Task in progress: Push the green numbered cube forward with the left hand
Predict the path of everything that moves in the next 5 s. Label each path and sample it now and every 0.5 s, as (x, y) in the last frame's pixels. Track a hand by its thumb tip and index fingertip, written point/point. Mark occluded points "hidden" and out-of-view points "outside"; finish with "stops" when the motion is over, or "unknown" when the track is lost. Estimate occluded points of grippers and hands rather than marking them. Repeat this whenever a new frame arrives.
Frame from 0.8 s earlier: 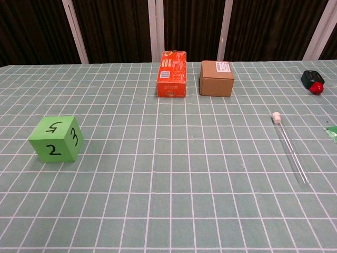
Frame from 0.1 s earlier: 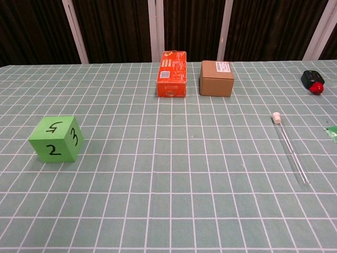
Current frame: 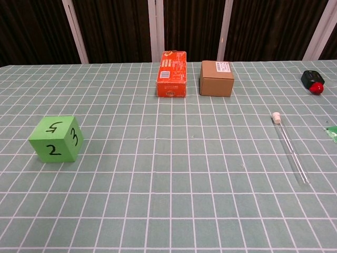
green numbered cube: (56, 139) (56, 139) (56, 139) (56, 139) (56, 139) (68, 139) (79, 138) (90, 131) (96, 124) (98, 119) (98, 116)
left robot hand: outside outside outside outside (0, 177)/(26, 144) (12, 173)/(46, 146) (28, 168)/(66, 147) (56, 157)/(87, 138) (76, 144)/(101, 126) (88, 134)/(109, 116) (95, 126)/(111, 109)

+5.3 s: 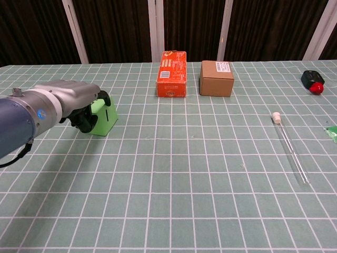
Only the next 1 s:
left robot hand: (94, 122)/(109, 105) (93, 110)/(108, 91) outside

